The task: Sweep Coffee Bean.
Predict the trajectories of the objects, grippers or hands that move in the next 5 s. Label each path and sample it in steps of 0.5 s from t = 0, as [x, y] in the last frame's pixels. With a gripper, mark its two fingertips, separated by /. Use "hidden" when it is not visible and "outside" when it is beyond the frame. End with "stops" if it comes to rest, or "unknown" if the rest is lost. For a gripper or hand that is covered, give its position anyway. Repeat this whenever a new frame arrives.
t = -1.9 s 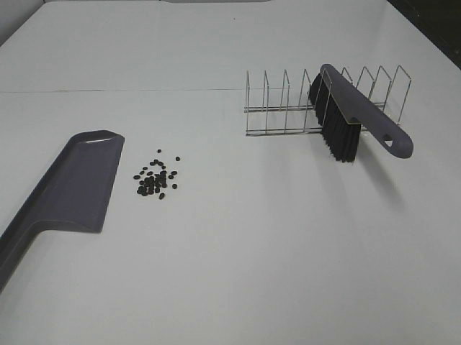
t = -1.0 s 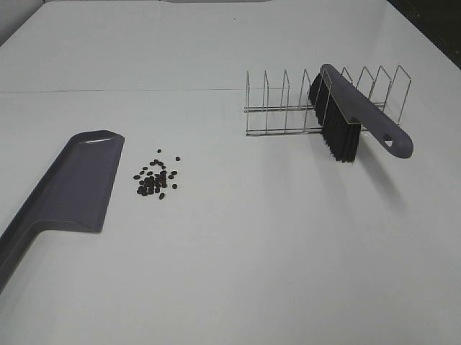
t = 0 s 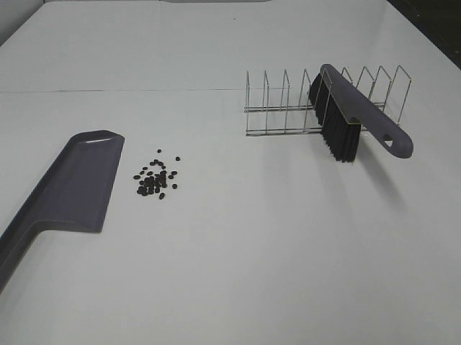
left gripper: outside outside outside outside outside outside outside outside [44, 259]/[1, 256] [35, 256]/[4, 254] [23, 252]/[2, 249]

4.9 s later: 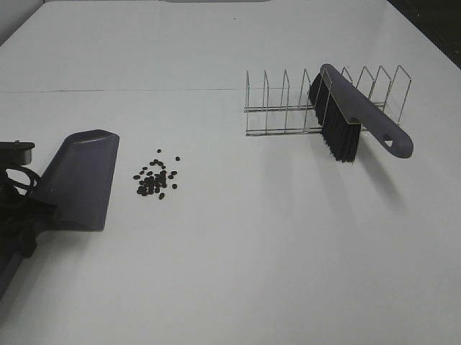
gray dustpan: [63, 197] [41, 168] [35, 172] stops
gray brush with black bristles: [353, 115] [353, 115] [353, 115] [353, 115] [353, 115] [353, 115] [353, 115] [357, 117] [363, 110] [377, 87] [395, 43]
left gripper: [27, 257]/[3, 254] [0, 223]/[0, 219] outside outside outside outside outside outside outside outside outside
right gripper: outside outside outside [440, 75]/[460, 83] [401, 41]/[450, 50] [346, 44]/[395, 52] [326, 89]/[366, 93] [341, 108]/[365, 106] [347, 105]/[369, 100] [358, 84]/[380, 77] [376, 39]/[398, 30]

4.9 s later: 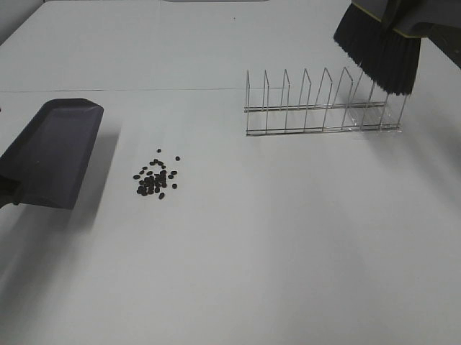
gray dustpan: [36, 170] [33, 178] [53, 178] [78, 186] [80, 188] [86, 190] [89, 191] stops
gray brush with black bristles: [401, 34] [359, 98] [290, 139] [272, 149] [207, 177] [161, 188] [140, 183] [128, 170] [116, 157] [121, 92] [198, 38]
dark coffee beans: [156, 178] [156, 178] [156, 178] [156, 178] [156, 178] hidden hidden hidden hidden [76, 196] [75, 195]
left gripper: outside outside [2, 224]/[0, 216] [23, 232]/[5, 224] [28, 235]/[8, 227] [36, 239]/[14, 231] [39, 241]/[16, 232] stops
right gripper: [383, 30]/[405, 22] [331, 97]/[354, 88] [265, 135]/[287, 128] [246, 147]/[267, 142] [186, 173]/[204, 166] [142, 184]/[162, 176] [119, 179]/[141, 171] [106, 167]/[128, 160] [93, 156]/[115, 148] [100, 90]/[124, 81] [174, 35]/[198, 26]

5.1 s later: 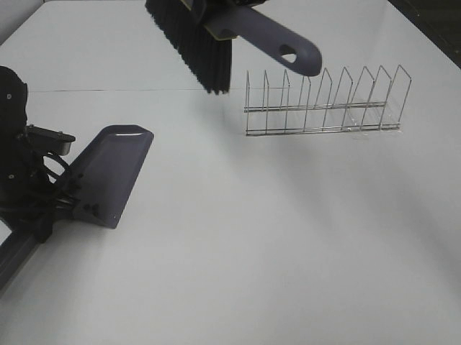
gray dustpan: [89, 192] [83, 184] [76, 177] [75, 173] [76, 172] [76, 173] [76, 174] [75, 175] [76, 171] [78, 161] [87, 157]
gray brush with black bristles: [223, 26] [286, 62] [349, 99] [369, 128] [359, 144] [346, 133] [339, 127] [332, 121] [327, 118] stops
dark coffee beans: [75, 195] [72, 189] [69, 183] [70, 180] [72, 179] [72, 179] [71, 180] [71, 181] [71, 178] [73, 167] [81, 163]
left gripper: [42, 242]/[17, 234] [42, 237]/[16, 230] [42, 231]/[15, 227] [46, 228]/[18, 226] [52, 228]/[22, 226] [52, 228]/[22, 226] [51, 229]/[21, 227] [50, 230]/[21, 228] [51, 226]/[21, 224] [54, 215]/[24, 213] [64, 208]/[35, 206]
right gripper: [198, 23]/[222, 13] [261, 60]/[285, 50] [325, 96]/[349, 87] [346, 126]/[371, 118] [337, 140]/[364, 135] [327, 129]/[353, 124] [321, 121]/[346, 118] [315, 114]/[339, 111] [312, 94]/[342, 91] [314, 54]/[361, 51] [320, 30]/[379, 26]

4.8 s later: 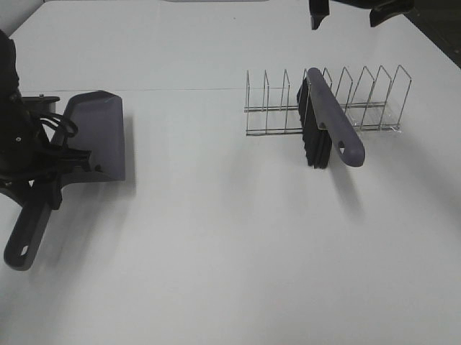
gray dustpan: [80, 155] [98, 161] [108, 164] stops
dark coffee beans: [74, 161] [92, 165] [102, 168] stops
left gripper: [55, 209]/[26, 207] [76, 207]/[48, 204] [88, 207]/[61, 203] [88, 186]/[45, 183] [88, 157]/[27, 156] outside outside outside outside outside outside
right gripper: [315, 29]/[372, 27] [327, 30]/[388, 26] [336, 28]/[401, 22] [345, 26]/[411, 21] [353, 30]/[420, 25] outside outside outside outside outside outside

